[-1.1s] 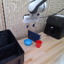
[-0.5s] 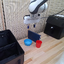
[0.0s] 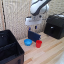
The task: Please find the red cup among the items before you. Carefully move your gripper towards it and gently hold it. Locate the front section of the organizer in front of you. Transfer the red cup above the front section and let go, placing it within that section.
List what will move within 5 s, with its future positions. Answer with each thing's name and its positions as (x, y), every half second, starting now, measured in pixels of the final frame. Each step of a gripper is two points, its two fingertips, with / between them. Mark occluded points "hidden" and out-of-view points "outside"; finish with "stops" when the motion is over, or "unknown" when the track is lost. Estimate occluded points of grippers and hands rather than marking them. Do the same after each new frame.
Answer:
red cup: (39, 44) (39, 44) (39, 44) (39, 44) (39, 44) (39, 44) (39, 44) (39, 44) (40, 42) (41, 39) (43, 34)
dark blue notebook: (34, 37) (34, 37) (34, 37) (34, 37) (34, 37) (34, 37) (33, 37) (32, 37) (32, 38) (32, 39) (32, 39)
gripper: (36, 28)/(30, 29) (39, 30)/(33, 31) (42, 32)/(37, 33) (45, 35)/(39, 35) (46, 37)/(41, 38) (46, 39)/(41, 40) (46, 42)/(40, 43) (46, 44)/(40, 44) (44, 44)/(42, 44) (44, 40)/(44, 40) (46, 34)/(46, 34)

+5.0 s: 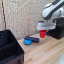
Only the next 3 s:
red cup: (43, 34) (41, 32) (35, 30) (29, 30) (21, 32) (13, 39) (9, 44)
gripper: (46, 34)/(46, 34) (44, 32)/(44, 32) (39, 31)/(38, 31) (33, 31)/(33, 31) (26, 32)/(26, 32) (18, 37)/(18, 37) (13, 47)/(13, 47)

